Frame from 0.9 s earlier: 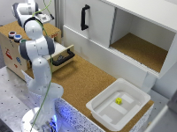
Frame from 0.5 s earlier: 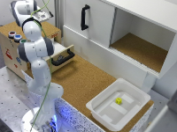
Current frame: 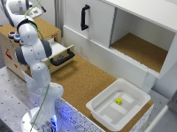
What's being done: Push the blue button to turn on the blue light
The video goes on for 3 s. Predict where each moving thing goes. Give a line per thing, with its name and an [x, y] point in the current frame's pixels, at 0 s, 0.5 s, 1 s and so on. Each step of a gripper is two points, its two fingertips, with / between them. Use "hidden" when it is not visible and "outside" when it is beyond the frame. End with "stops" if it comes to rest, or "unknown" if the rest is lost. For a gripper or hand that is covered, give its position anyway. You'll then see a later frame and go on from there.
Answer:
gripper: [29, 21]/[20, 25] [18, 21]/[10, 26] [18, 25]/[9, 28] [17, 27]/[14, 28] [17, 29]/[17, 29] [18, 31]/[18, 31] [17, 25]/[17, 25]

